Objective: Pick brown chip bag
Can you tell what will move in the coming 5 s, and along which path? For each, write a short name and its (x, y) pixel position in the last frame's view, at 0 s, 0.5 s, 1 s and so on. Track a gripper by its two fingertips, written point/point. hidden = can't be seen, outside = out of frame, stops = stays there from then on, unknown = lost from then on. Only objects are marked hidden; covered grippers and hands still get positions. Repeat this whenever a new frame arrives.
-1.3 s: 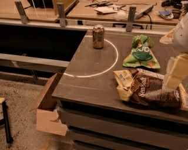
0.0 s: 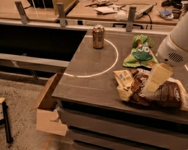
brown chip bag: (153, 89) (153, 89) (153, 89) (151, 95) (151, 98) stops
robot gripper: (147, 93)/(156, 56) (139, 94)/(148, 59) (132, 92)/(138, 65) (130, 86)/(131, 74) (130, 81)/(128, 78) (131, 82)/(135, 62) (144, 84)/(142, 54) (163, 87)/(148, 49) (173, 93)/(147, 51) (180, 105)/(144, 60) (185, 127)/(142, 76)

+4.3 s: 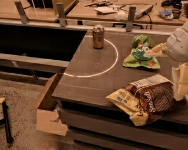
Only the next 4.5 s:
brown chip bag: (151, 98) (151, 98) (151, 98) (151, 98) (150, 98) (149, 97) (149, 95) (145, 86) (139, 73) (136, 66)
robot gripper: (178, 98)/(145, 55) (183, 120)/(143, 71) (180, 129)/(143, 78) (169, 125)/(142, 80) (157, 115)/(141, 81) (151, 107)/(141, 83) (151, 102)/(142, 82) (147, 92)/(141, 74) (137, 76)/(136, 60) (132, 70)/(133, 53)

